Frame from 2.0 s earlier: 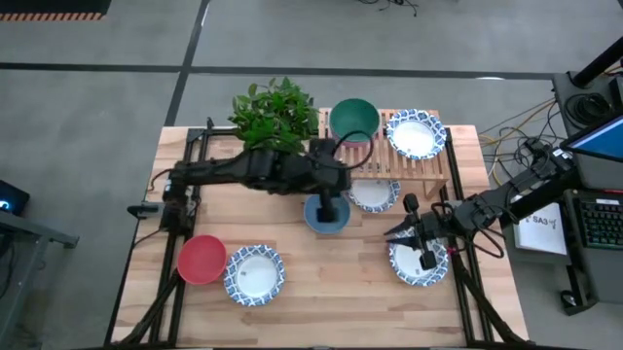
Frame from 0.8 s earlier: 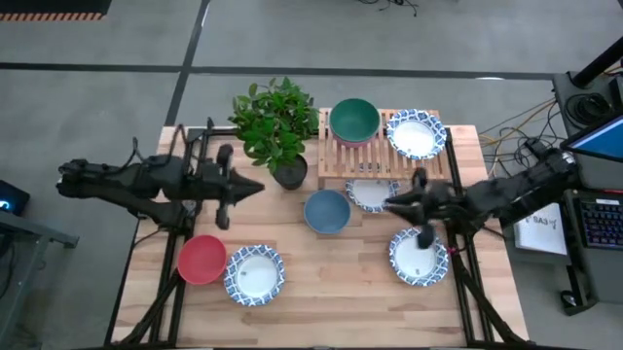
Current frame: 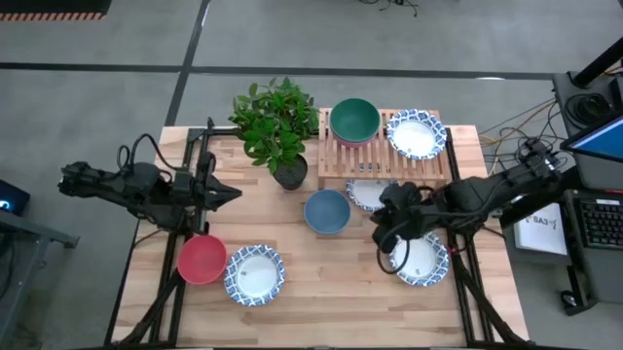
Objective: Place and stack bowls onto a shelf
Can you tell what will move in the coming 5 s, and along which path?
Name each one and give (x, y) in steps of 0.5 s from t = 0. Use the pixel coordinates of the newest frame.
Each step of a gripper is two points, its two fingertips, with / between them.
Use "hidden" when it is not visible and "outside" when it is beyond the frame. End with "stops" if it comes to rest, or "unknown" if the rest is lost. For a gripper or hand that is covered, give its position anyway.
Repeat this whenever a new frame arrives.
blue and white patterned plate: (419, 257) (419, 257) (419, 257) (419, 257) (419, 257) (419, 257) (418, 258) (395, 263) (340, 226) (368, 138) (384, 133)
robot's left gripper: (242, 192)/(242, 192) (235, 192)/(235, 192) (238, 194)/(238, 194) (243, 197)/(243, 197) (249, 202)/(249, 202) (252, 205)/(252, 205) stops
robot's right gripper: (371, 218)/(373, 215) (372, 207)/(375, 204) (370, 222)/(372, 219) (386, 245)/(390, 242) (393, 269)/(406, 263) (387, 275)/(399, 269) (388, 272)/(395, 268) (376, 274)/(376, 274) (339, 246)/(339, 246) (362, 170)/(363, 169) (378, 127)/(378, 127)

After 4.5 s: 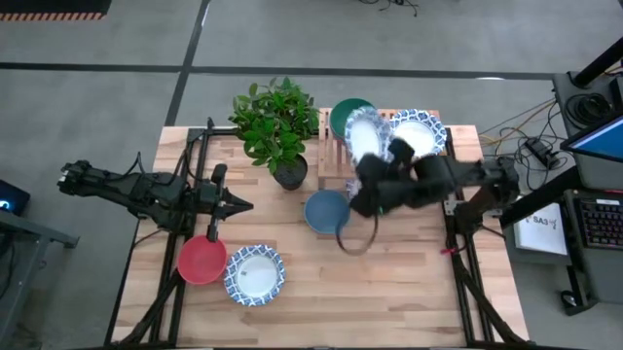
blue and white patterned plate: (368, 138) (384, 133) (400, 127) (417, 122) (417, 126) (418, 131) stops
robot's left gripper: (254, 206)/(254, 206) (254, 206)/(254, 206) (254, 207)/(254, 207) (255, 207)/(255, 207) (255, 207)/(255, 207) (260, 211)/(260, 211) (270, 219)/(270, 219) stops
robot's right gripper: (362, 170)/(363, 169) (378, 127)/(378, 127) (396, 125)/(396, 125) (413, 142)/(414, 142) (409, 146)/(413, 141) (395, 154)/(400, 148) (364, 195)/(367, 187) (336, 229)/(337, 221) (331, 239)/(331, 231) (330, 232)/(330, 226) (331, 233)/(331, 233)

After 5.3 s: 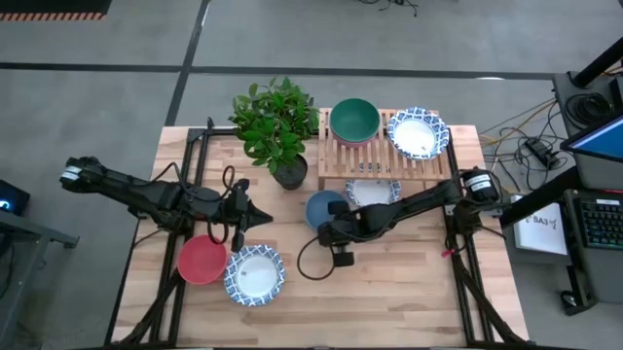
blue bowl: (328, 212) (319, 209) (330, 180) (345, 137) (352, 120) (355, 110) (355, 114) (353, 120) stops
robot's right gripper: (327, 235)/(327, 235) (321, 234)/(321, 234) (333, 207)/(333, 207) (346, 166)/(346, 166) (356, 136)/(356, 136) (353, 132)/(353, 132) (352, 133)/(352, 129) (352, 134)/(353, 129) (354, 129)/(356, 121) (339, 121)/(339, 121) (345, 125)/(345, 125)

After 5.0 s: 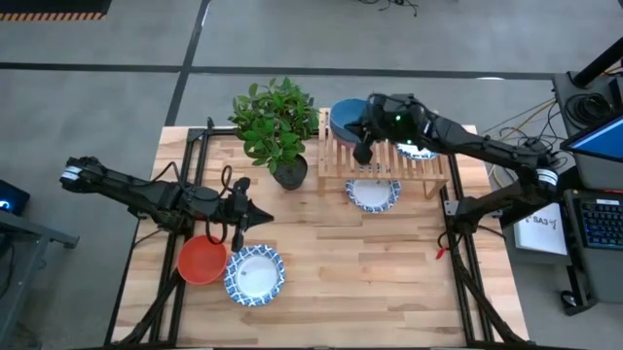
robot's right gripper: (345, 125)/(345, 125) (347, 127)/(347, 127) (371, 118)/(371, 118) (375, 109)/(375, 109) (353, 91)/(353, 91) (341, 93)/(341, 93) (347, 92)/(347, 92) (349, 164)/(349, 164) (364, 222)/(364, 222) (369, 221)/(369, 220) (370, 224)/(371, 214)

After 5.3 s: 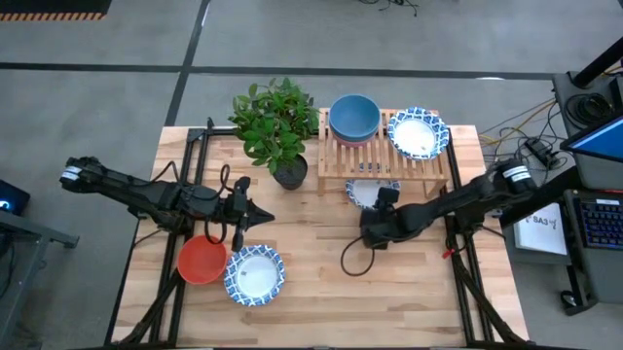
blue and white patterned plate: (373, 189) (368, 196) (364, 204) (369, 191) (388, 148) (408, 115) (416, 122) (417, 131) stops
robot's right gripper: (369, 218)/(371, 207) (371, 214)/(372, 208) (370, 215)/(370, 215) (359, 229)/(359, 229) (363, 193)/(363, 193) (401, 142)/(401, 142) (414, 147)/(414, 147) (413, 147)/(415, 144) (406, 154)/(412, 146) (381, 165)/(385, 159) (360, 210)/(362, 203)

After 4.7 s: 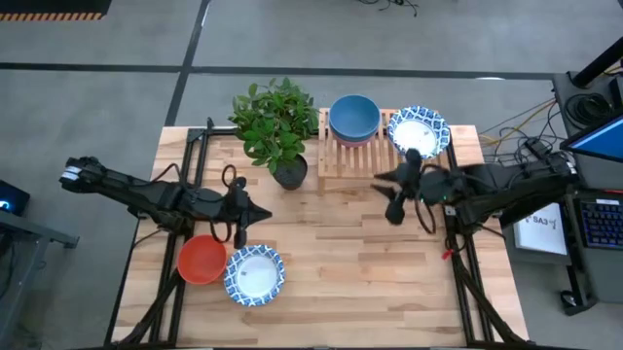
blue and white patterned plate: (254, 275) (254, 275) (254, 275) (255, 274) (259, 270) (263, 266) (277, 256) (293, 246) (306, 241) (319, 236) (339, 216)
robot's left gripper: (272, 214)/(272, 214) (264, 238)/(264, 238) (260, 254)/(260, 254) (259, 239)/(259, 246) (260, 246)/(260, 251) (262, 245)/(262, 245) (273, 233)/(273, 233) (283, 226)/(283, 226) (285, 226)/(285, 226) (284, 223)/(285, 230) (273, 208)/(274, 221)
robot's right gripper: (371, 184)/(373, 177) (357, 225)/(358, 216) (347, 242)/(348, 236) (345, 243)/(345, 238) (345, 243)/(345, 238) (340, 245)/(341, 239) (311, 237)/(313, 228) (300, 225)/(302, 217) (301, 220)/(302, 219) (303, 221)/(303, 221) (337, 196)/(337, 196)

